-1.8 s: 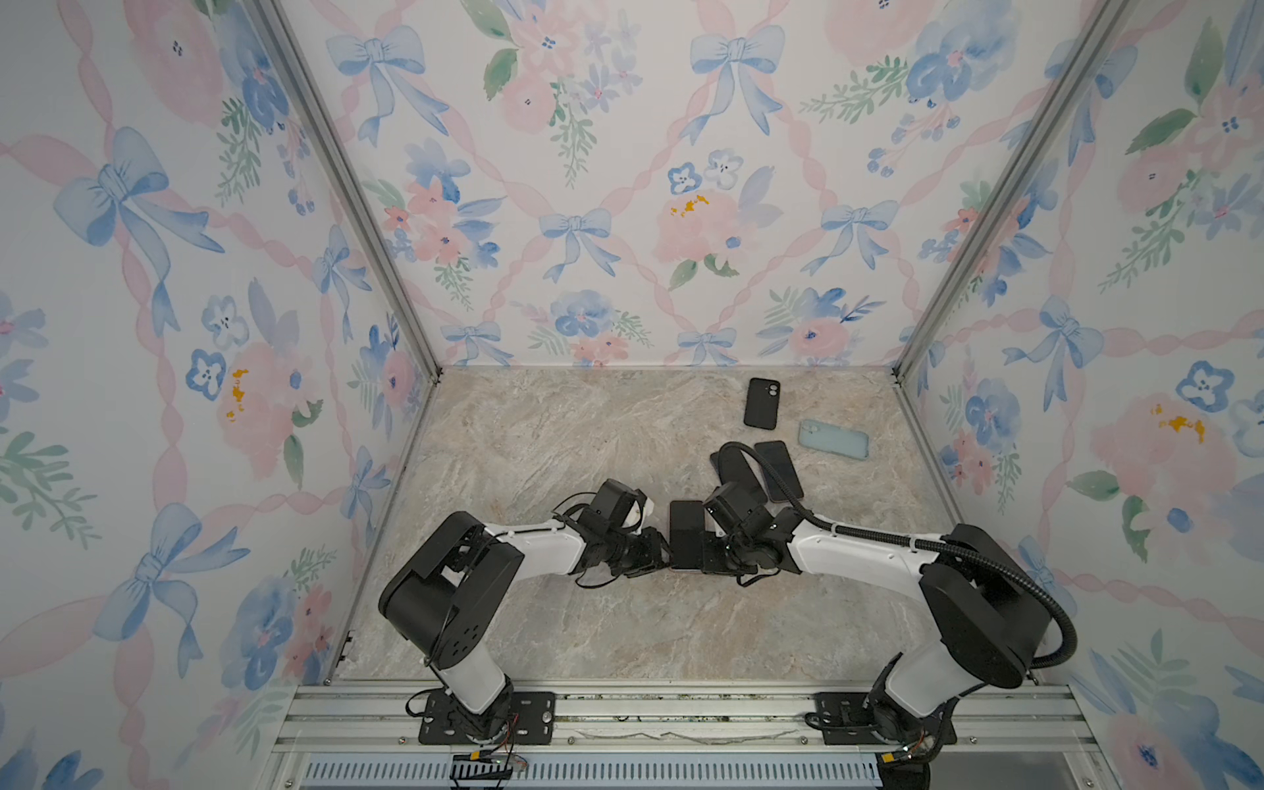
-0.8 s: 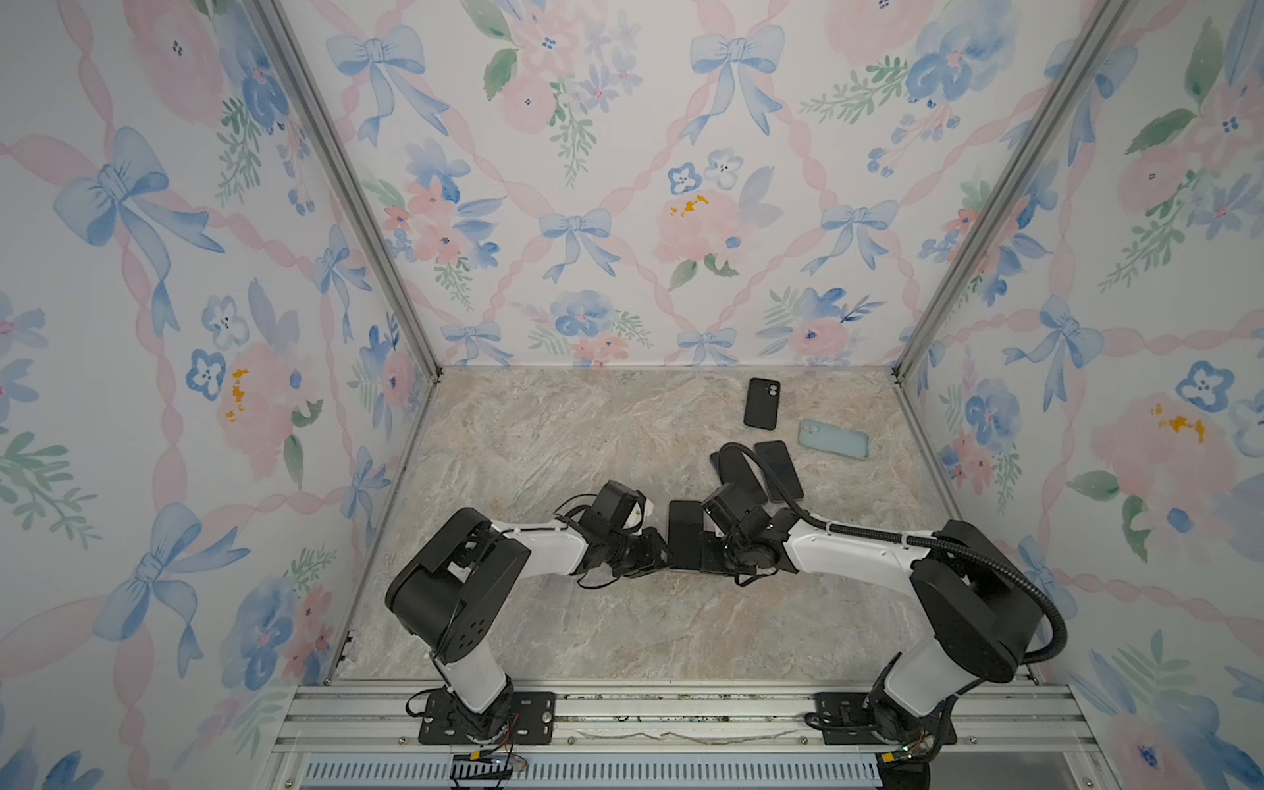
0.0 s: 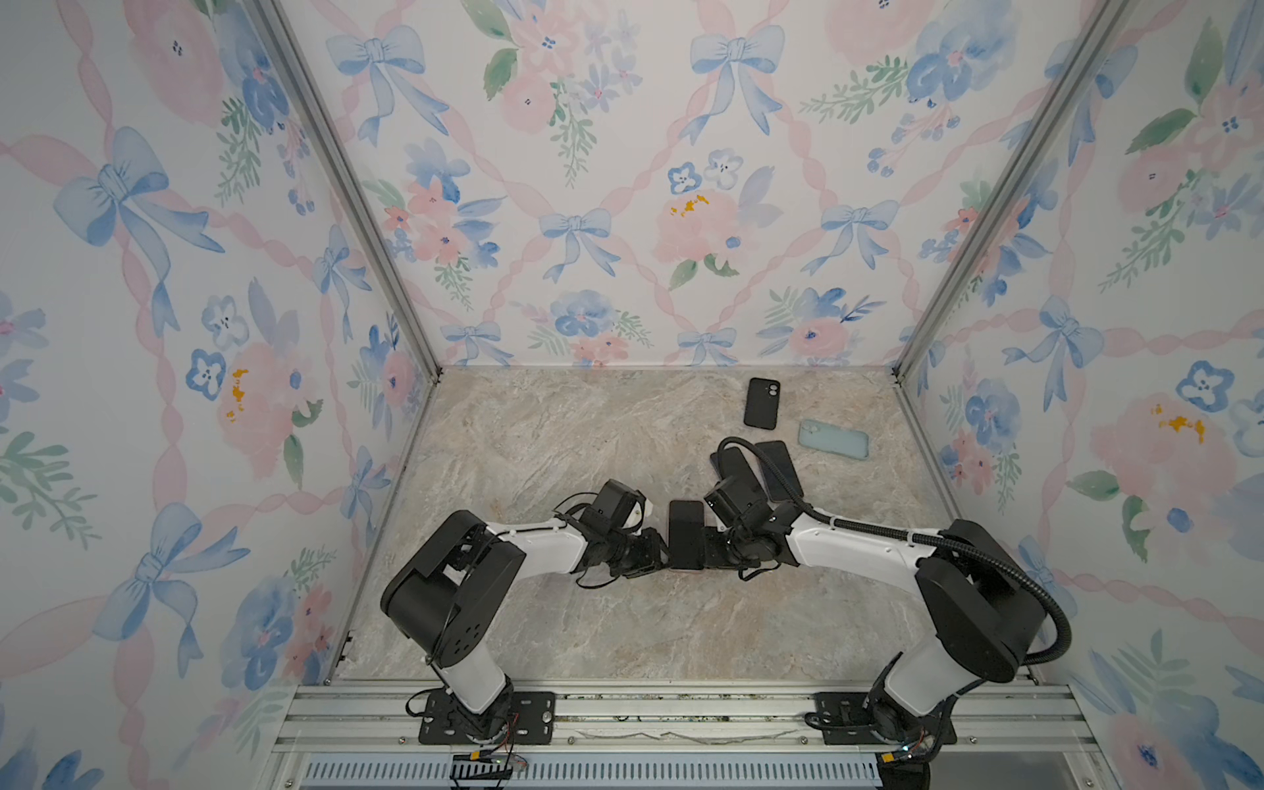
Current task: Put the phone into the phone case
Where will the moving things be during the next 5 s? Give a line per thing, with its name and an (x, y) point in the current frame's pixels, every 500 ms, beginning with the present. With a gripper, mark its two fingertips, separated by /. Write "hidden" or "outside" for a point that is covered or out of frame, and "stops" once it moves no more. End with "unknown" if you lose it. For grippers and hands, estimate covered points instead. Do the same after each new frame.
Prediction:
black phone in case: (685, 533) (687, 533) (687, 533) (687, 533) (687, 533) (687, 533) (687, 533) (687, 533) (685, 527) (662, 478) (630, 442)
robot's left gripper: (662, 567)/(675, 563) (670, 565)/(679, 562) (670, 565)/(678, 562) (654, 563)/(668, 560) (632, 565)/(656, 561) (626, 562)/(656, 558) (626, 563)/(656, 558) (633, 560)/(659, 555) (634, 559)/(660, 555) (614, 540)/(639, 532) (606, 510)/(627, 499)
robot's right gripper: (700, 555)/(714, 556) (698, 559)/(708, 559) (699, 558)/(709, 559) (699, 556)/(715, 556) (684, 540)/(719, 539) (673, 543)/(714, 543) (666, 543)/(708, 543) (667, 541)/(707, 541) (670, 540)/(705, 540) (645, 483)/(678, 485) (616, 445)/(646, 448)

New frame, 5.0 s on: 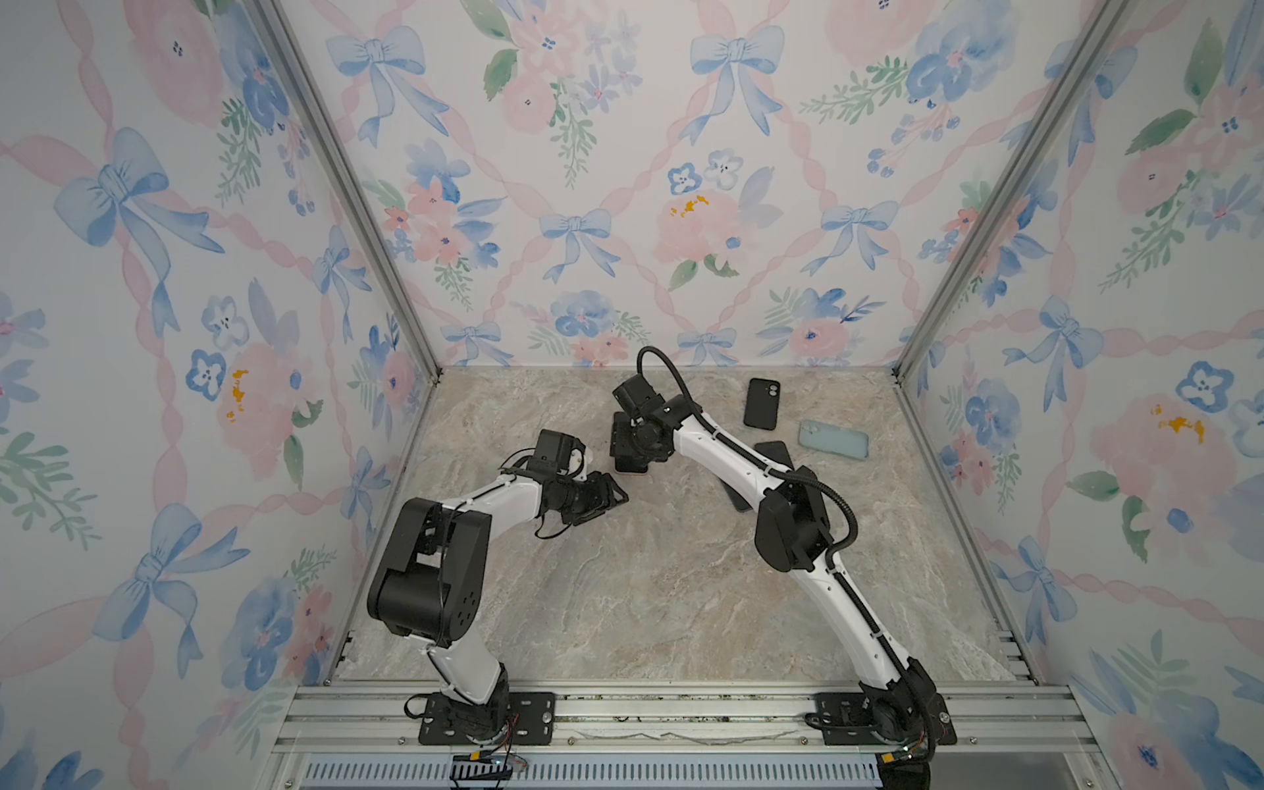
black phone case: (762, 403) (762, 403) (762, 403) (762, 403) (762, 403) (762, 403) (762, 403) (760, 404) (750, 407) (716, 456) (687, 516)
robot's left gripper: (606, 510)/(627, 499) (608, 508)/(629, 497) (608, 509)/(629, 497) (608, 510)/(629, 498) (633, 515)/(656, 507) (668, 494)/(690, 487) (673, 491)/(694, 484) (673, 492)/(694, 486) (670, 494)/(692, 487) (655, 508)/(677, 503) (637, 525)/(660, 520)
robot's right gripper: (616, 445)/(646, 448) (613, 438)/(642, 444) (612, 443)/(641, 448) (608, 441)/(640, 448) (659, 425)/(687, 427) (765, 411)/(785, 416) (774, 409)/(786, 412) (777, 417)/(778, 417) (774, 419)/(774, 419) (732, 463)/(733, 463) (708, 541)/(709, 541)

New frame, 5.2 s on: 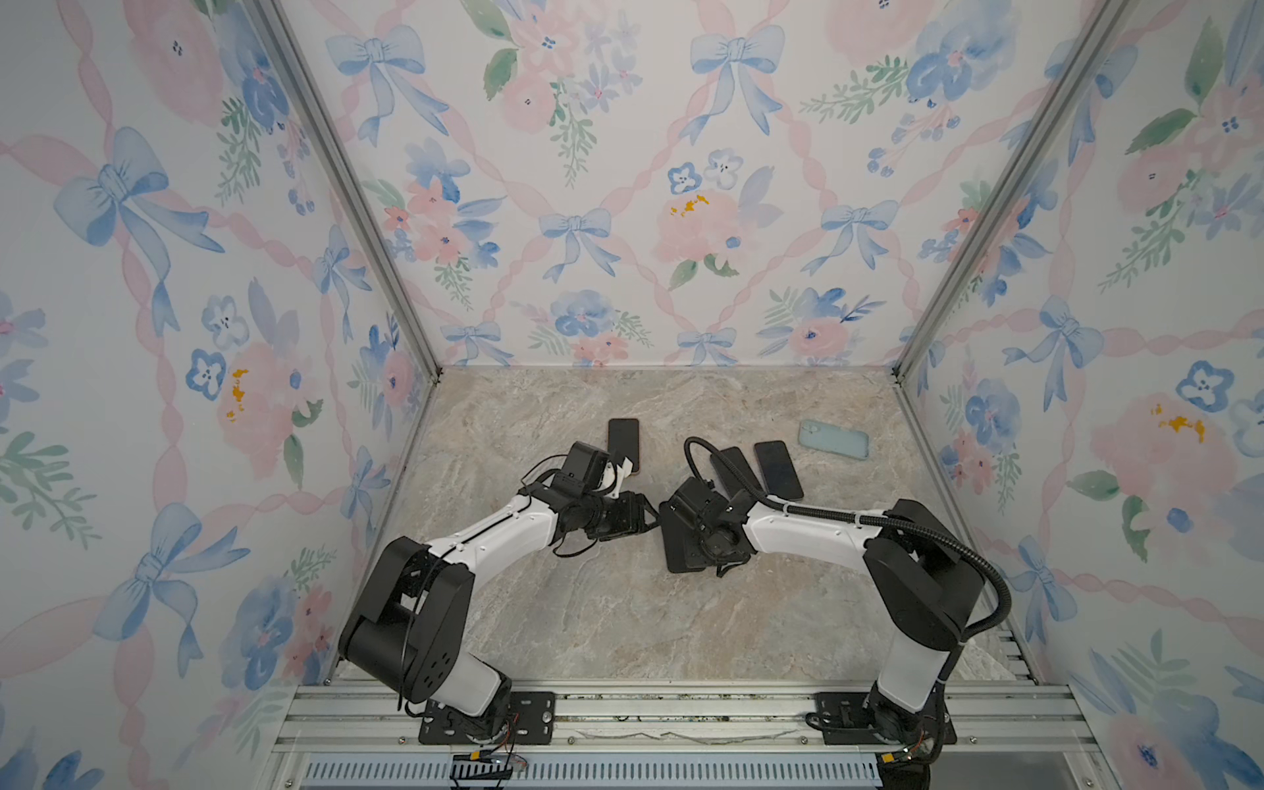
robot's left gripper: (637, 526)/(660, 521) (649, 525)/(673, 520) (670, 507)/(695, 501) (673, 504)/(699, 498) (675, 504)/(701, 498) (686, 483)/(708, 474) (704, 464)/(720, 456) (711, 459)/(720, 453) stops
robot's right gripper: (704, 552)/(705, 552) (700, 532)/(727, 521) (724, 492)/(754, 479) (721, 491)/(760, 476) (724, 493)/(758, 482) (727, 490)/(756, 484) (721, 493)/(750, 489) (718, 493)/(746, 490) (715, 493)/(743, 490) (713, 493)/(744, 490) (724, 480)/(758, 494)

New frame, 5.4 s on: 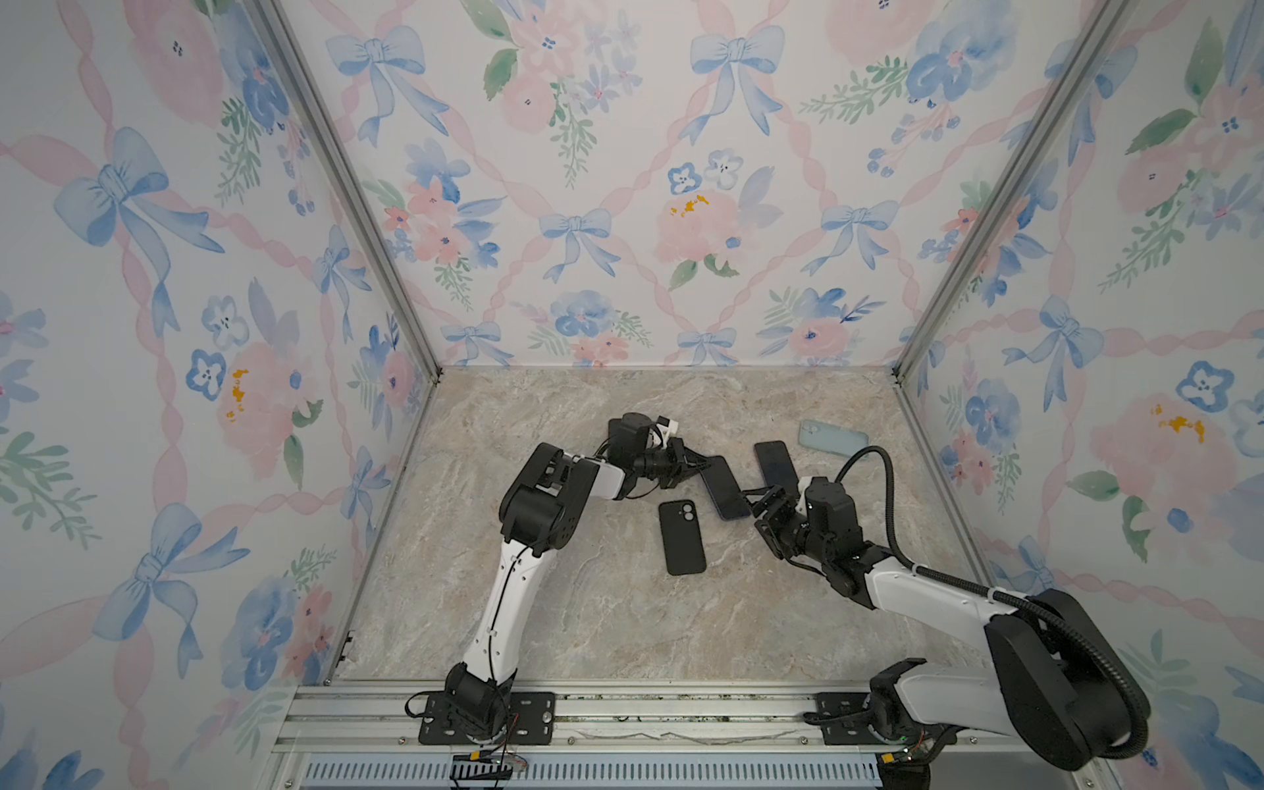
black phone: (725, 488) (726, 483) (728, 478) (729, 474) (727, 476) (729, 479) (747, 486) (759, 505) (760, 511) stops
robot's left gripper: (710, 465)/(711, 464) (708, 463)/(708, 462) (708, 455)/(708, 453) (710, 456)/(710, 455) (707, 460)/(708, 455) (694, 473)/(700, 464) (676, 464)/(689, 460) (671, 477)/(694, 485) (662, 493)/(683, 505) (666, 500)/(676, 506) (658, 509)/(663, 511)
robot's right gripper: (742, 493)/(757, 521) (759, 489)/(761, 512) (751, 497)/(750, 516) (748, 489)/(747, 498) (745, 488)/(745, 490) (749, 491)/(749, 494) (774, 495)/(774, 497) (781, 515)/(782, 518) (783, 520)/(784, 523) (782, 522)/(783, 524) (774, 528)/(775, 530)

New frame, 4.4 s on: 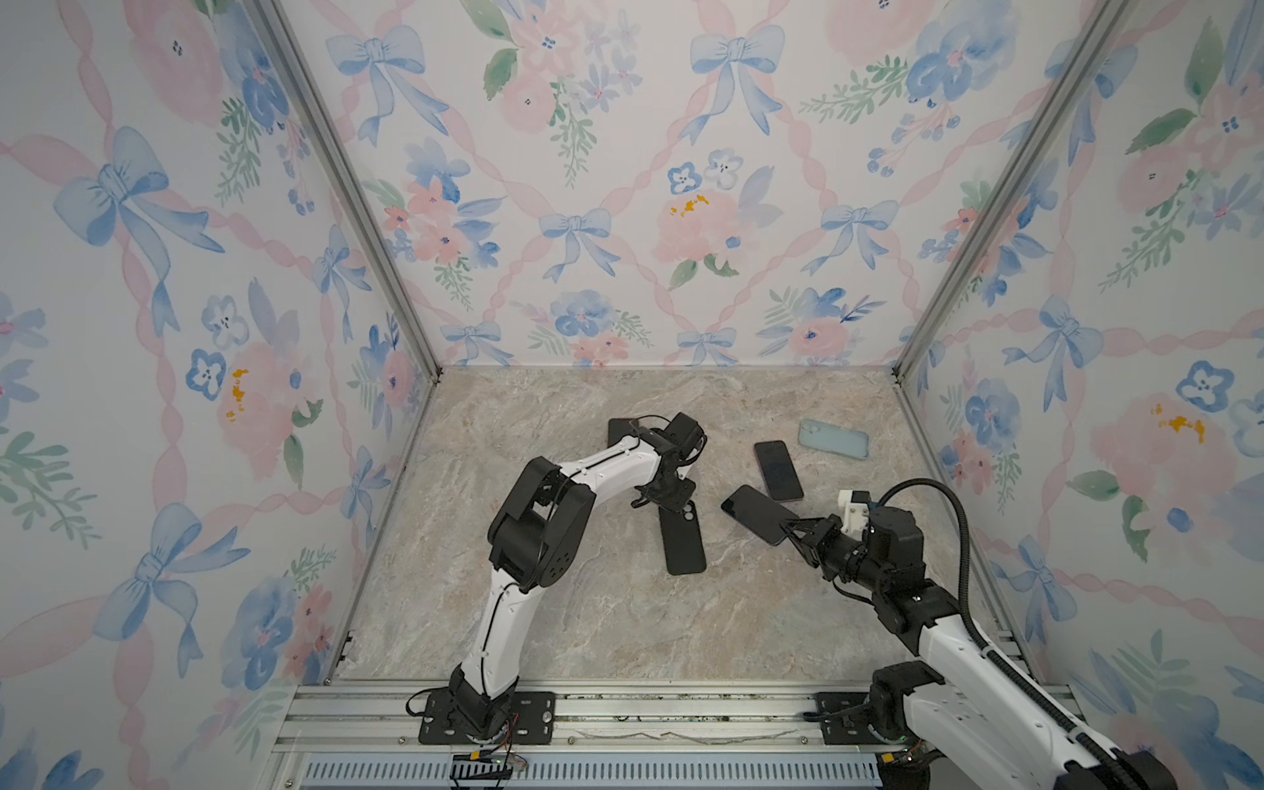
black phone case: (681, 535) (691, 533) (684, 544) (682, 551) (676, 558) (670, 563) (670, 563) (669, 560) stops
black phone: (760, 515) (759, 517) (740, 524) (727, 528) (715, 533) (699, 543) (685, 552) (680, 553) (676, 552) stops
robot's left gripper: (665, 498)/(678, 505) (663, 504)/(668, 507) (648, 524)/(652, 525) (643, 539)/(648, 540) (635, 552)/(640, 553) (623, 557)/(639, 556) (624, 542)/(644, 536) (626, 548)/(646, 541) stops
robot's right gripper: (782, 522)/(783, 524) (780, 524)/(781, 527) (761, 527)/(763, 529) (746, 530)/(748, 532) (738, 533)/(739, 535) (722, 541)/(724, 543) (709, 550)/(711, 552) (703, 551)/(705, 553) (697, 552)/(698, 553) stops

